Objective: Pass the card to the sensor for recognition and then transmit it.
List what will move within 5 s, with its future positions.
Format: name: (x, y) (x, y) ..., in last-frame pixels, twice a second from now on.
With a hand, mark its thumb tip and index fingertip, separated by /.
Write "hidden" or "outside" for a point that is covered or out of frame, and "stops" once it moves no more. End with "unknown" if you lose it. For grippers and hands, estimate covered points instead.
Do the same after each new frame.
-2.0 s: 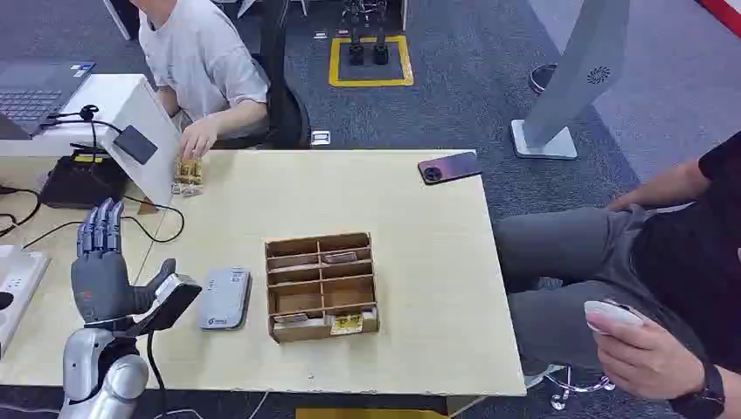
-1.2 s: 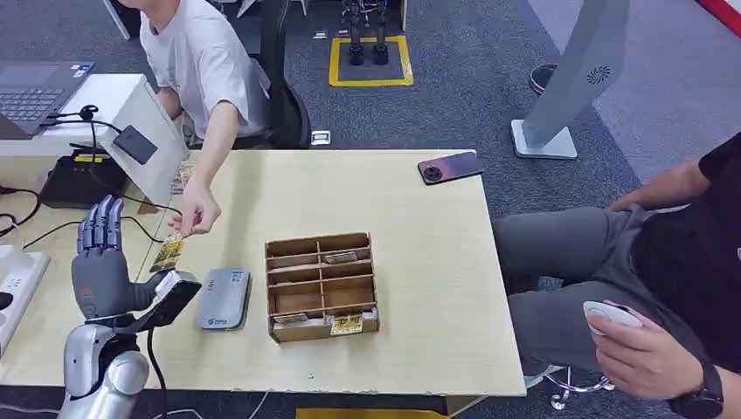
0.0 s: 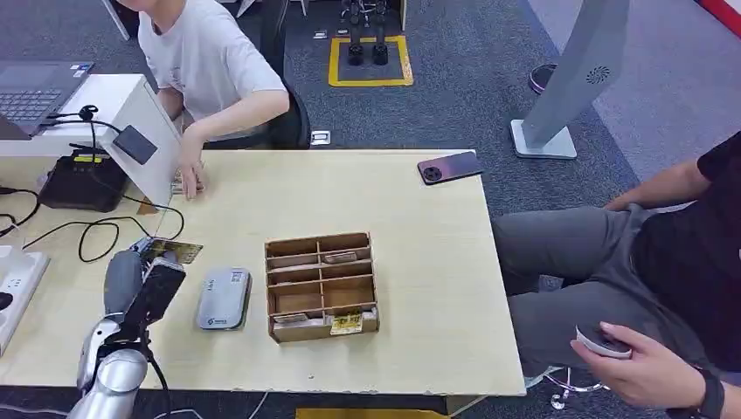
yellow printed card: (176, 251) (190, 264) (204, 277) (214, 287) (205, 287) (210, 286) (193, 234) (140, 192) (133, 179) (159, 181) (179, 170)
tan printed card: (188, 182) (221, 207) (254, 232) (281, 255) (293, 270) stops
round white device: (603, 343) (591, 348) (578, 354) (566, 360) (553, 370) (567, 331) (580, 299) (549, 288) (550, 278) (653, 256) (695, 247)
left robot hand: (159, 252)/(153, 240) (174, 263)/(168, 251) (189, 273)/(183, 262) (201, 282)/(194, 272) (195, 291)/(191, 277) (199, 288)/(196, 273) (188, 236)/(170, 230) (137, 196)/(119, 187) (132, 184)/(118, 173) (149, 197)/(136, 160) (221, 252)/(208, 187)
human hand (white-shirted person) on the left: (181, 179)/(189, 197) (214, 199)/(223, 213) (247, 219)/(257, 230) (275, 238)/(286, 248) (291, 255)/(293, 278) (270, 213)/(267, 222) (204, 186)/(195, 193) (189, 181)/(180, 190) (171, 180)/(164, 187) (179, 180)/(176, 186) (190, 173)/(185, 180)
human hand (with wristwatch) on the right: (602, 325)/(572, 343) (589, 332)/(562, 349) (576, 339)/(551, 356) (563, 346)/(541, 363) (549, 358)/(531, 376) (568, 318)/(537, 329) (586, 281)/(544, 295) (561, 275)/(519, 285) (558, 264)/(520, 275) (657, 242)/(621, 247) (702, 235)/(664, 237)

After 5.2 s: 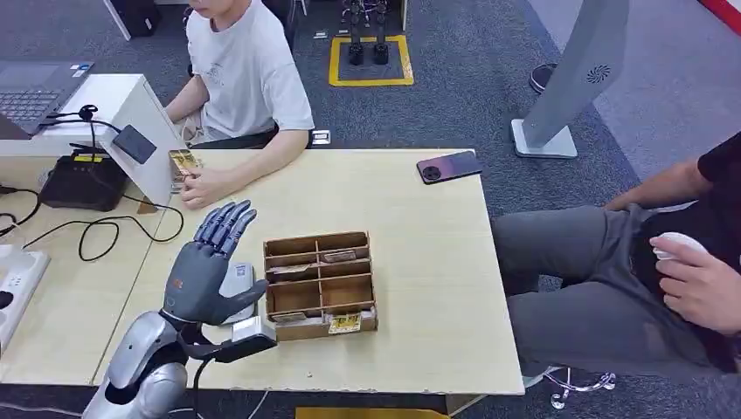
round white device: (681, 249) (650, 252) (619, 255) (604, 263) (593, 271) (591, 272) (594, 269) (596, 268) (600, 263) (606, 255) (603, 255)
left robot hand: (266, 284)/(255, 211) (282, 292)/(272, 221) (297, 300)/(288, 231) (294, 292)/(285, 228) (287, 280)/(277, 221) (276, 268)/(275, 248) (274, 266)/(274, 255) (280, 275)/(277, 243) (285, 282)/(277, 228) (289, 285)/(276, 219) (294, 289)/(283, 223)
human hand (white-shirted person) on the left: (191, 170)/(184, 177) (189, 166)/(181, 176) (187, 162)/(179, 174) (185, 161)/(175, 175) stops
human hand (with wristwatch) on the right: (690, 238)/(651, 241) (662, 244)/(621, 245) (634, 249)/(592, 249) (618, 257)/(578, 259) (605, 265)/(569, 270) (603, 265)/(568, 271) (605, 262)/(568, 268) (608, 261)/(569, 265) (613, 257)/(573, 259) (619, 250)/(579, 250) (616, 250)/(579, 251)

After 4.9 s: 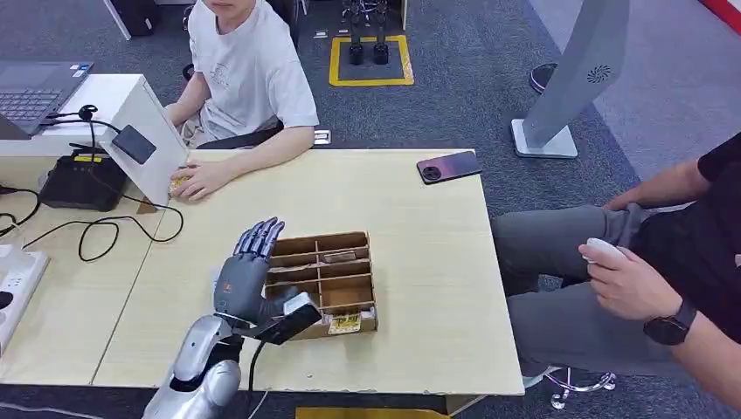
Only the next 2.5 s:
tan printed card: (291, 269) (291, 269) (289, 269) (282, 242) (215, 172) (145, 120)
round white device: (606, 252) (595, 264) (619, 250) (731, 196) (649, 239) (575, 267)
left robot hand: (294, 289)/(282, 222) (293, 286)/(285, 227) (284, 273)/(280, 253) (273, 240)/(270, 226) (204, 173)/(198, 157) (134, 123)/(125, 105)
human hand (white-shirted person) on the left: (186, 163)/(171, 176) (187, 164)/(173, 177) (187, 164)/(173, 176) (186, 164)/(173, 176) (188, 156)/(179, 166) (197, 145)/(188, 154)
human hand (with wristwatch) on the right: (618, 248)/(580, 248) (605, 257)/(572, 262) (632, 244)/(594, 247) (736, 188)/(713, 195) (666, 228)/(618, 241) (593, 256)/(549, 274)

